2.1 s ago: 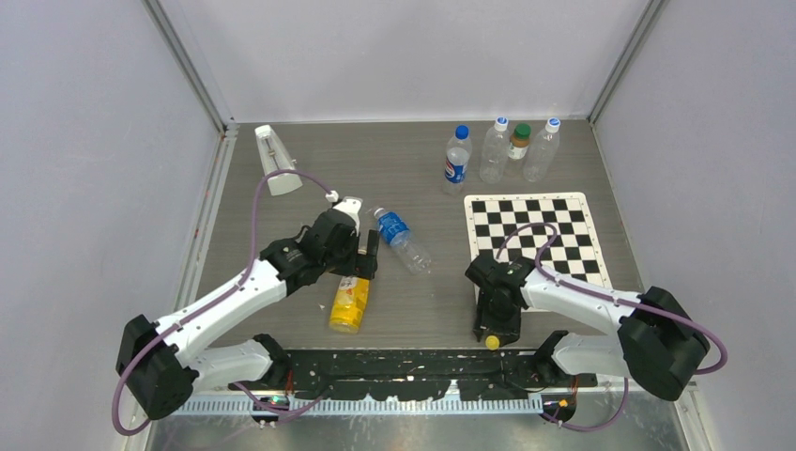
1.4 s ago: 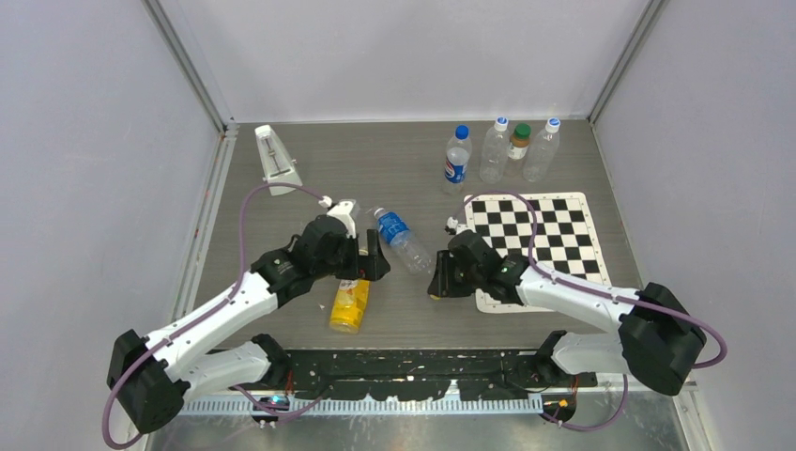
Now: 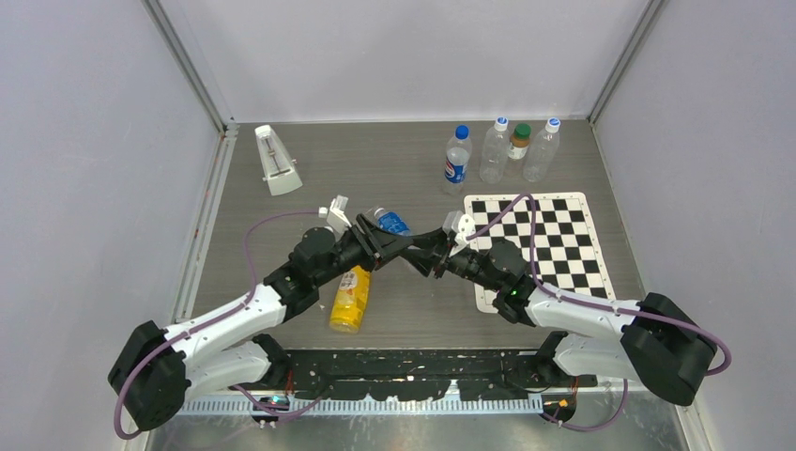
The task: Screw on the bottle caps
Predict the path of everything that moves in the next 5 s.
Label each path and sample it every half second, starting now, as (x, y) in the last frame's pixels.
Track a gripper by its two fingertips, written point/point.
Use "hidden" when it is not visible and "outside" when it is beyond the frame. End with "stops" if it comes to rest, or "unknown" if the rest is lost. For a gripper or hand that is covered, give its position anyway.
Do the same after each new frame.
robot's left gripper: (406, 246)/(410, 239) (403, 247)/(410, 245) (402, 286)/(412, 293) (411, 282)/(421, 290) (402, 267)/(434, 289) (376, 267)/(410, 291) (328, 257)/(368, 264) (314, 272)/(353, 275) (304, 269)/(343, 270) stops
robot's right gripper: (398, 248)/(404, 238) (401, 258)/(418, 234) (436, 266)/(466, 256) (447, 272)/(481, 264) (449, 275)/(485, 270) (449, 266)/(487, 264) (435, 270)/(470, 264) (413, 296)/(440, 282) (405, 298)/(423, 287) stops

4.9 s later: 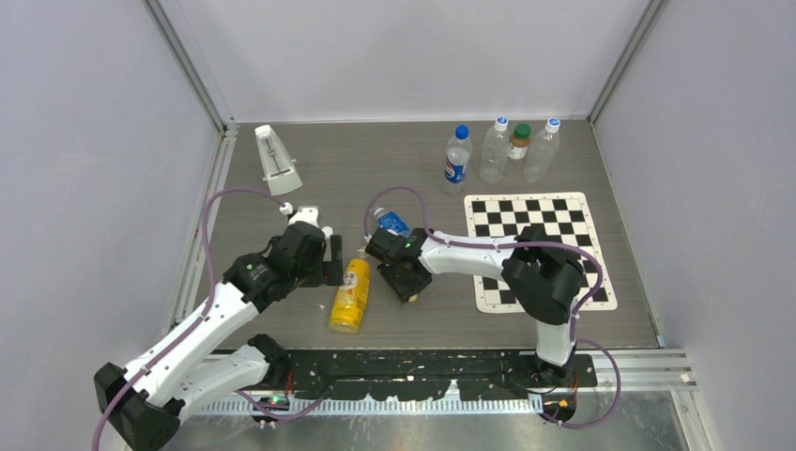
yellow bottle cap: (410, 295) (410, 295) hidden hidden hidden hidden hidden hidden (437, 224) (425, 233) (415, 241)
yellow juice bottle: (351, 295) (351, 295) (351, 295) (351, 295) (351, 296) (351, 299) (352, 297) (361, 279) (372, 258) stops
robot's left gripper: (301, 271)/(340, 270) (305, 272)/(343, 272) (318, 279)/(355, 280) (330, 282)/(364, 283) (345, 272)/(379, 280) (348, 275)/(372, 283) (347, 275)/(368, 282) (363, 250)/(383, 260) (378, 234)/(394, 252) (383, 240)/(393, 263) (382, 241)/(392, 264)
robot's right gripper: (407, 298)/(418, 290) (407, 298)/(417, 290) (417, 298)/(427, 291) (431, 282)/(442, 277) (441, 281)/(451, 276) (440, 276)/(450, 272) (437, 265)/(448, 260) (435, 235)/(446, 230) (436, 225)/(447, 219) (422, 236)/(429, 227) (413, 249)/(418, 239)

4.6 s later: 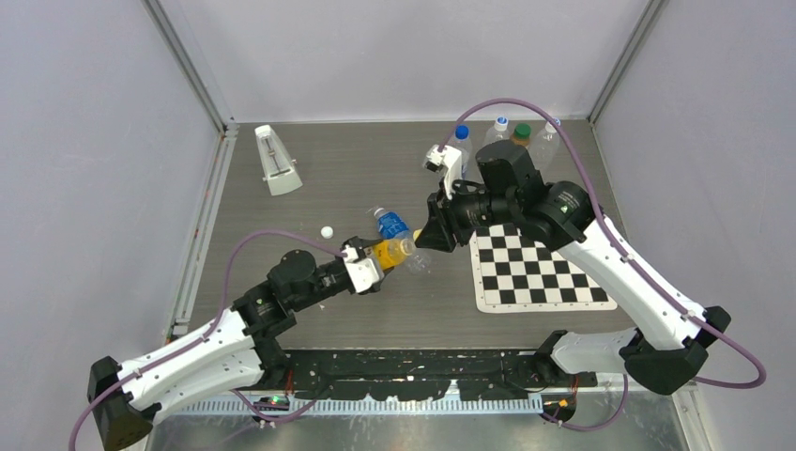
yellow bottle cap: (419, 237) (414, 243) (412, 247) (410, 248) (409, 253) (410, 256) (406, 252) (399, 239) (397, 231) (400, 229) (405, 225)
yellow juice bottle: (378, 259) (377, 261) (377, 263) (376, 267) (374, 274) (374, 278) (372, 275) (368, 263) (367, 256) (369, 253) (372, 251)
robot's left gripper: (383, 242)/(393, 265) (382, 241)/(392, 265) (384, 244)/(394, 267) (383, 249)/(393, 272) (382, 255)/(391, 278) (385, 261)/(393, 284) (379, 256)/(388, 278) (373, 242)/(385, 263) (371, 236)/(384, 256) (369, 234)/(382, 254) (372, 228)/(387, 248)
robot's right gripper: (418, 242)/(424, 232) (412, 250)/(417, 240) (410, 251)/(415, 241) (411, 252)/(415, 242) (411, 257)/(415, 247) (413, 262)/(416, 251) (408, 257)/(412, 248) (399, 241)/(407, 235) (394, 230)/(405, 230) (393, 227)/(404, 230) (382, 218)/(407, 226)

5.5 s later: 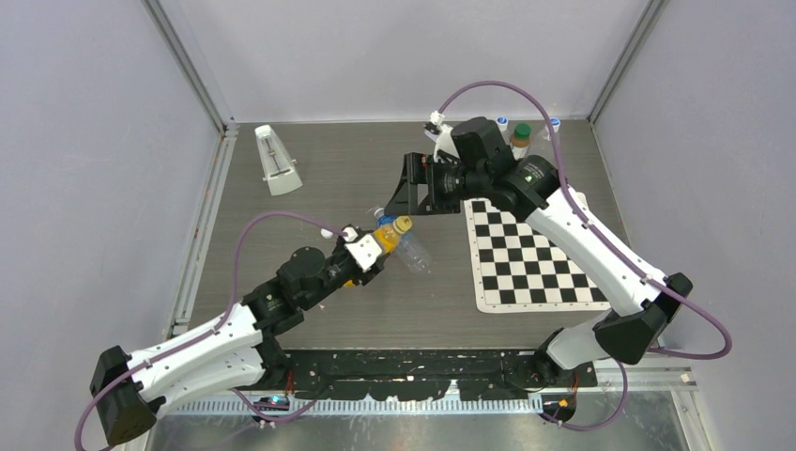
yellow bottle cap: (404, 223) (401, 217) (409, 225) (413, 230) (415, 230) (413, 230) (403, 227) (391, 229) (391, 223) (408, 245) (419, 262)
yellow juice bottle: (372, 254) (371, 252) (379, 259) (382, 264) (382, 264) (380, 263) (370, 261) (361, 259) (362, 253) (375, 267) (382, 278)
robot's left gripper: (374, 232)/(388, 251) (373, 231)/(388, 249) (385, 237)/(397, 258) (389, 242)/(399, 263) (390, 243)/(400, 265) (390, 244)/(400, 265) (377, 238)/(389, 258) (364, 237)/(377, 256) (365, 230)/(379, 249) (383, 244)/(392, 266) (392, 262)/(396, 286)
robot's right gripper: (388, 211)/(418, 210) (411, 218)/(432, 196) (415, 230)/(419, 199) (418, 235)/(416, 208) (415, 240)/(413, 219) (413, 238)/(412, 225) (401, 231)/(405, 222) (388, 226)/(398, 228) (390, 222)/(418, 216) (429, 259)/(437, 216) (431, 272)/(428, 242)

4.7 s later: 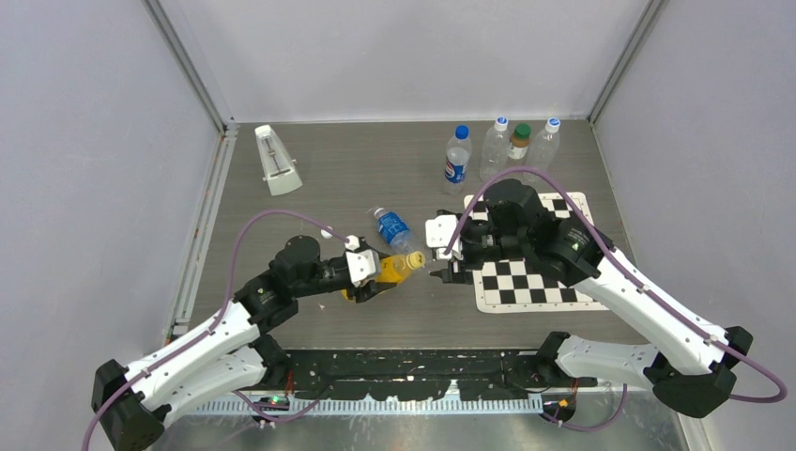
yellow bottle cap: (418, 259) (421, 264) (421, 268) (419, 269) (412, 262) (403, 252) (405, 245) (407, 243) (410, 241) (414, 241) (419, 250)
yellow juice bottle: (382, 275) (382, 280) (381, 282) (381, 284) (375, 278) (368, 270) (370, 264) (371, 265) (373, 265) (378, 265) (380, 272)
robot's left gripper: (390, 258)/(395, 282) (393, 264)/(397, 288) (394, 267)/(397, 291) (394, 267)/(397, 291) (386, 259)/(391, 283) (376, 249)/(384, 272) (377, 244)/(387, 266) (379, 245)/(389, 267) (381, 244)/(391, 266) (387, 247)/(396, 269) (393, 258)/(399, 281)
robot's right gripper: (432, 272)/(429, 236) (428, 276)/(423, 247) (423, 276)/(420, 255) (421, 275)/(418, 261) (411, 267)/(414, 254) (400, 246)/(411, 246) (406, 237)/(416, 237) (405, 239)/(414, 238) (405, 234)/(427, 224) (436, 250)/(447, 219) (434, 270)/(432, 240)

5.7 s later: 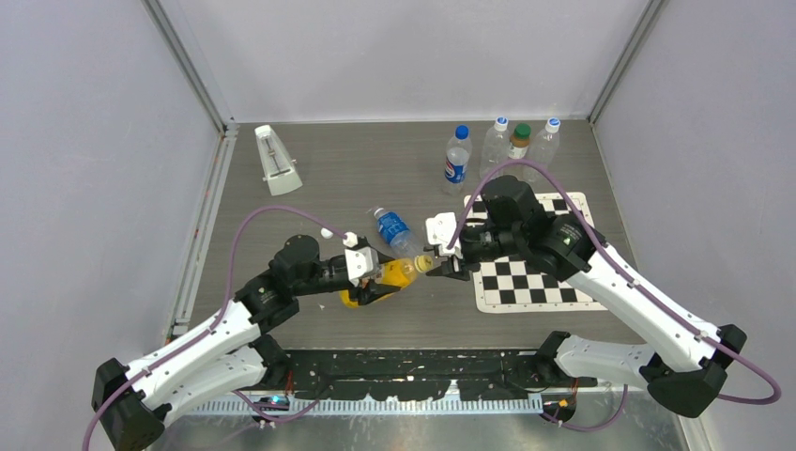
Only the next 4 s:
yellow bottle cap: (425, 263) (426, 261) (417, 254) (406, 245) (410, 243) (420, 255) (425, 264) (426, 266) (414, 257)
yellow juice bottle: (383, 280) (382, 281) (377, 275) (370, 267) (373, 264) (380, 274) (383, 281) (381, 285) (375, 274)
robot's left gripper: (395, 262)/(400, 286) (396, 263)/(400, 287) (387, 259)/(393, 282) (377, 246)/(387, 268) (380, 243)/(390, 266) (391, 255)/(397, 279) (396, 265)/(399, 289) (395, 267)/(399, 291) (384, 257)/(391, 281)
robot's right gripper: (427, 272)/(424, 249) (426, 270)/(424, 255) (412, 263)/(416, 251) (401, 241)/(410, 240) (410, 240)/(429, 222) (434, 274)/(434, 239) (428, 278)/(425, 254) (425, 275)/(423, 261) (410, 257)/(417, 250)

